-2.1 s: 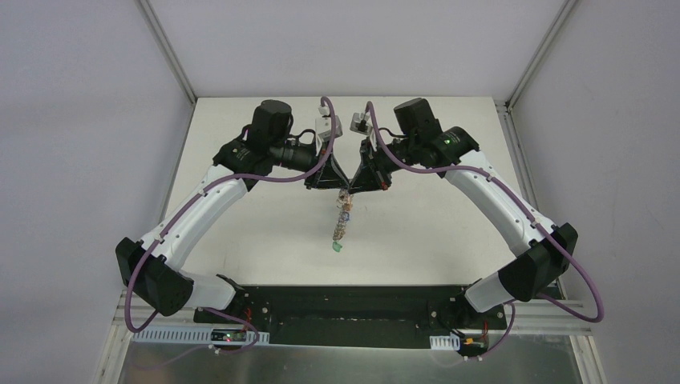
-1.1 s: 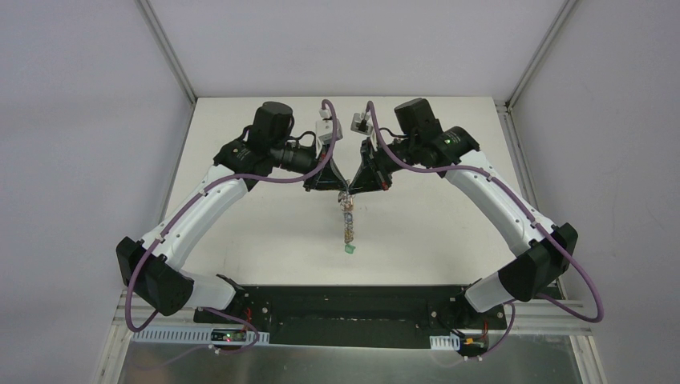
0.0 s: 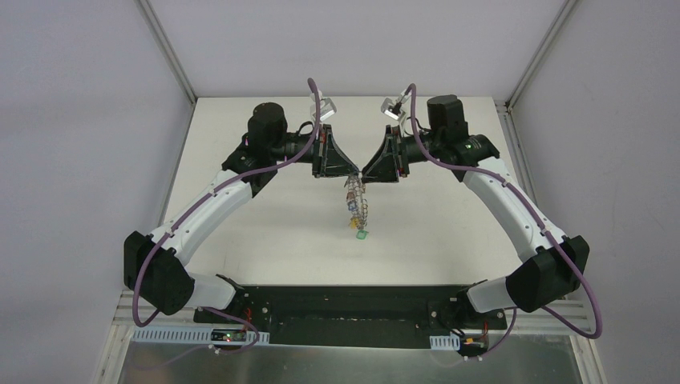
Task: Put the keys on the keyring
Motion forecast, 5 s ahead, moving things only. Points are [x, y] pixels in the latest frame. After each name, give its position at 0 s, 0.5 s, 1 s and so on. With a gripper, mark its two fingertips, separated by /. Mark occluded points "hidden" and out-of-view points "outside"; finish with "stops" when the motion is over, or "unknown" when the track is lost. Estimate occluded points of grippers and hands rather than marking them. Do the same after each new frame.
large metal keyring with tagged keys: [357, 203] [355, 205] [351, 212] [348, 216] [348, 214] [349, 212] [354, 207] [358, 202] stops
robot's left gripper: [360, 168]/[360, 169] [360, 167]/[360, 168] [354, 171]/[355, 176] [350, 182]/[352, 190] [353, 186]/[354, 190] [353, 186]/[354, 188] [358, 180]/[358, 181] [360, 175]/[360, 176] stops
robot's right gripper: [361, 179]/[362, 173] [361, 175]/[361, 175] [355, 184]/[355, 184] [354, 189]/[354, 189] [354, 190]/[354, 190] [354, 189]/[355, 188] [366, 178]/[368, 172] [365, 180]/[365, 178] [364, 180]/[364, 180] [363, 181]/[363, 178] [365, 175]/[365, 171]

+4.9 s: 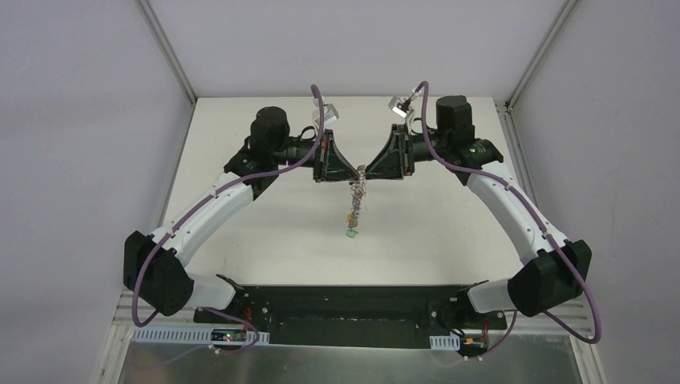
large metal keyring with tagged keys: [357, 199] [358, 200] [358, 202] [358, 204] [353, 214] [351, 219] [351, 222] [349, 221] [352, 212] [360, 203] [358, 200]
robot's left gripper: [360, 173]/[361, 174] [361, 172]/[361, 173] [360, 171]/[360, 172] [358, 174]/[358, 176] [350, 179]/[351, 190] [352, 183]/[353, 194] [354, 187]/[355, 194] [354, 191]/[354, 193] [355, 187]/[355, 189] [360, 174]/[360, 175] [362, 172]/[362, 173]
robot's right gripper: [365, 175]/[365, 171] [362, 177]/[362, 174] [360, 179]/[360, 178] [360, 181]/[360, 181] [355, 197]/[355, 197] [354, 199]/[354, 199] [354, 199]/[354, 199] [354, 198]/[354, 198] [358, 188]/[359, 184] [367, 178]/[368, 170] [367, 179]/[367, 178]

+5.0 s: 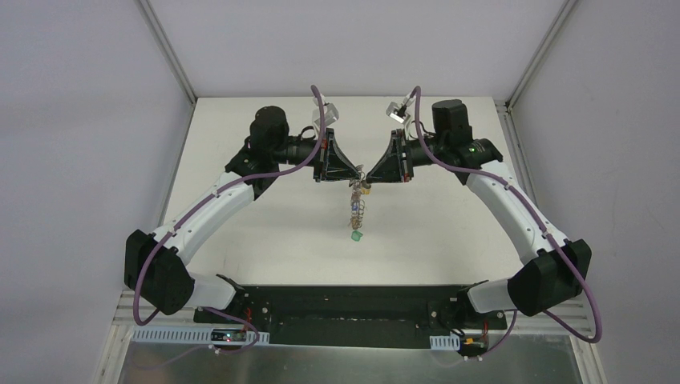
large metal keyring with tagged keys: [358, 200] [354, 200] [354, 200] [354, 200] [361, 199] [361, 197] [358, 194] [360, 196] [361, 198] [354, 211] [351, 218]
robot's left gripper: [362, 172]/[362, 173] [361, 170]/[362, 171] [361, 171]/[361, 172] [361, 172]/[361, 173] [362, 169]/[362, 170] [363, 166]/[363, 167] [363, 164]/[363, 165] [363, 164]/[363, 165] [361, 168]/[362, 169] [356, 171]/[357, 178] [356, 185]/[357, 193]
robot's right gripper: [367, 179]/[367, 178] [364, 180]/[364, 180] [362, 184]/[362, 180] [367, 178]/[368, 171] [369, 173]/[370, 165] [368, 170]/[368, 165] [365, 173]/[365, 170] [362, 173]/[362, 173] [362, 176]/[362, 176] [357, 193]/[357, 193] [355, 195]/[355, 195]

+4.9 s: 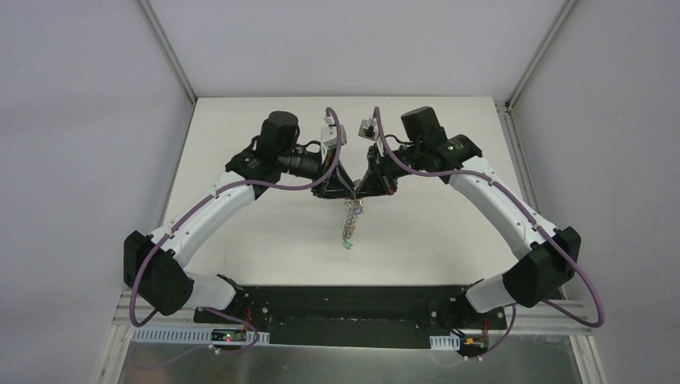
large metal keyring with tagged keys: [352, 217] [348, 218] [348, 217] [357, 207] [359, 206] [357, 205] stops
robot's left gripper: [356, 185]/[357, 193] [357, 189]/[357, 191] [356, 188]/[356, 189] [361, 179]/[361, 180] [362, 177]/[363, 178] [362, 177]/[363, 178] [363, 176]/[363, 177] stops
robot's right gripper: [356, 195]/[356, 195] [356, 196]/[356, 196] [355, 195]/[356, 194] [369, 177]/[371, 173] [367, 181]/[368, 178] [365, 181]/[365, 180] [365, 184]/[365, 182] [364, 184]/[364, 184] [361, 186]/[361, 186] [358, 188]/[358, 186] [365, 177]/[366, 174]

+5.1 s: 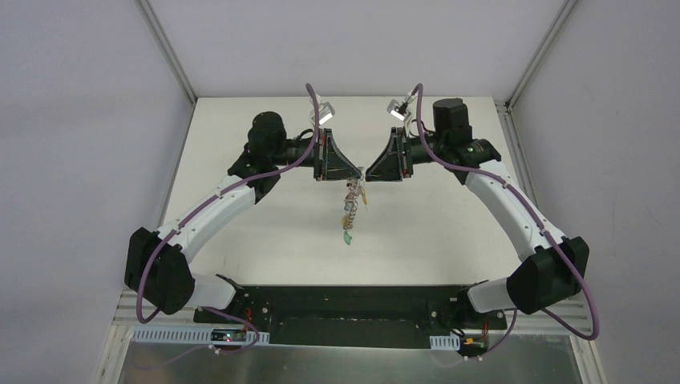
large metal keyring with tagged keys: [353, 203] [352, 203] [355, 203] [354, 207] [352, 213] [349, 219] [347, 219] [354, 214] [363, 207] [356, 204] [353, 204]
robot's left gripper: [362, 171]/[362, 172] [362, 171]/[362, 172] [362, 170]/[362, 171] [360, 171]/[361, 175] [353, 175]/[355, 183] [355, 188]/[355, 192] [355, 190]/[355, 192] [357, 187]/[358, 188] [365, 176]/[365, 177] stops
robot's right gripper: [366, 177]/[366, 174] [361, 181]/[361, 178] [360, 179]/[360, 179] [361, 182]/[361, 182] [354, 196]/[354, 196] [354, 197]/[354, 197] [354, 198]/[354, 198] [363, 187]/[365, 181] [365, 190]/[365, 185] stops

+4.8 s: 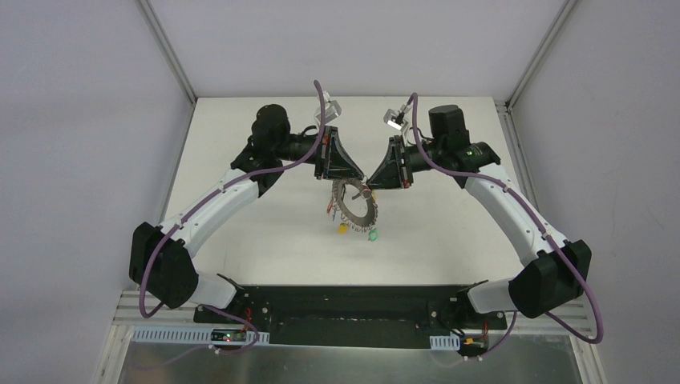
large metal keyring with tagged keys: [355, 205] [351, 202] [356, 203] [362, 205] [361, 205] [358, 206] [358, 210] [355, 214] [353, 218] [355, 215] [358, 209]
robot's left gripper: [365, 172]/[365, 173] [365, 173]/[365, 174] [365, 172]/[365, 173] [367, 168]/[367, 169] [367, 170]/[366, 171] [366, 171]/[365, 172] [360, 169]/[360, 176] [357, 183]/[358, 190] [359, 188]/[359, 190] [359, 188]/[359, 190] [361, 182]/[361, 183]

